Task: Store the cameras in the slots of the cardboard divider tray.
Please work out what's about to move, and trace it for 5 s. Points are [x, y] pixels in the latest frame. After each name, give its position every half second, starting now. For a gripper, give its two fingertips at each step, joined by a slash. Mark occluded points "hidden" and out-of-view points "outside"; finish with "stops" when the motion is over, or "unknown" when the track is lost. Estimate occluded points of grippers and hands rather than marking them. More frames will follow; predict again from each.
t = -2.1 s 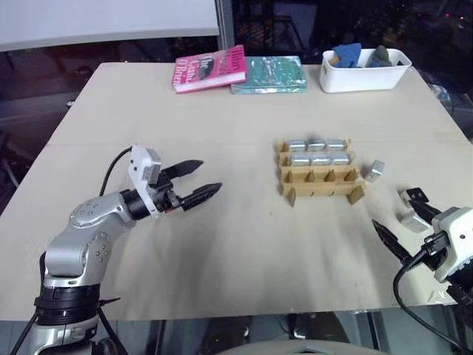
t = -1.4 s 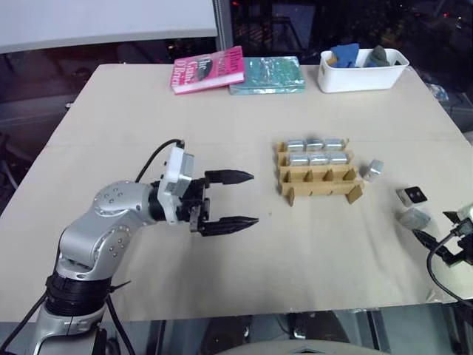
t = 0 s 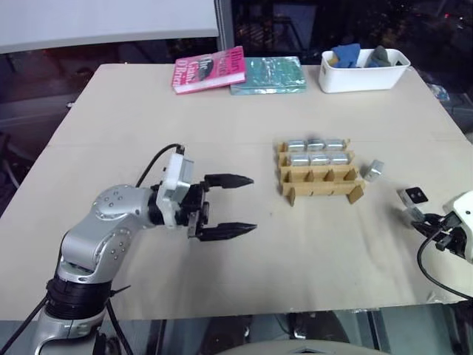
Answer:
small silver camera: [415, 216] [326, 182] [301, 176] [302, 171] [301, 162] [301, 168] [301, 174] stops
left gripper: [254, 181]/[258, 226] [284, 161]/[289, 207] [293, 158]/[294, 192] [291, 164]/[293, 180] [296, 155]/[299, 166] [297, 146]/[299, 165] [298, 137]/[300, 165] [278, 145]/[288, 178] [260, 160]/[276, 195] [256, 174]/[268, 213] [253, 177]/[264, 217]
right gripper: [410, 223]/[423, 214] [329, 192]/[338, 176] [303, 188]/[312, 168] [307, 193]/[318, 166] [344, 213]/[367, 186] [359, 204]/[385, 184] [373, 196]/[403, 183] [381, 175]/[410, 171] [370, 161]/[396, 161] [365, 163]/[389, 164] [367, 164]/[386, 163]

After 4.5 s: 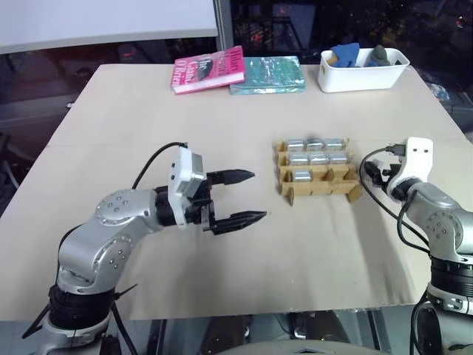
small silver camera: [372, 169] [376, 167] [383, 163] [335, 158] [326, 170] [325, 173] [325, 177] [324, 176] stops
left gripper: [256, 174]/[268, 213] [253, 177]/[264, 217] [251, 177]/[263, 217] [249, 178]/[261, 218] [248, 178]/[260, 217] [247, 178]/[261, 217] [247, 178]/[261, 217] [252, 176]/[265, 216] [260, 175]/[271, 216] [268, 175]/[277, 216] [275, 174]/[282, 218]
right gripper: [365, 163]/[389, 164] [367, 164]/[386, 163] [375, 165]/[391, 161] [329, 165]/[341, 151] [323, 177]/[329, 162] [321, 181]/[325, 163] [324, 185]/[324, 156] [330, 181]/[336, 148] [352, 184]/[365, 158] [385, 186]/[409, 173] [403, 194]/[428, 182]

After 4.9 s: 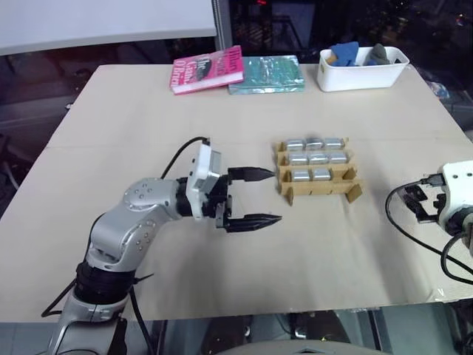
silver camera with black face: [412, 196] [413, 195] [415, 194] [367, 163] [322, 154] [329, 154] [317, 154] [309, 153] [319, 155] [344, 160] [343, 170]
left gripper: [276, 174]/[282, 217] [274, 176]/[281, 219] [272, 178]/[279, 220] [287, 144]/[300, 164] [313, 149]/[321, 153] [304, 146]/[311, 151] [303, 150]/[309, 154] [302, 150]/[310, 154] [314, 150]/[321, 157] [341, 151]/[347, 163] [344, 162]/[348, 176]
right gripper: [403, 194]/[429, 181] [403, 194]/[425, 183] [404, 195]/[420, 186] [351, 167]/[374, 154] [309, 165]/[326, 141] [317, 164]/[334, 140] [304, 164]/[318, 139] [296, 165]/[309, 138] [311, 182]/[336, 147] [358, 195]/[397, 170] [368, 203]/[409, 181]

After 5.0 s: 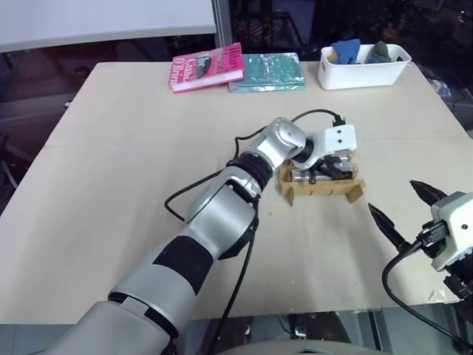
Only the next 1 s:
left gripper: [344, 162]/[348, 176] [349, 129]/[358, 158] [250, 126]/[271, 150]
right gripper: [368, 203]/[409, 181] [361, 206]/[401, 183] [358, 206]/[391, 183]

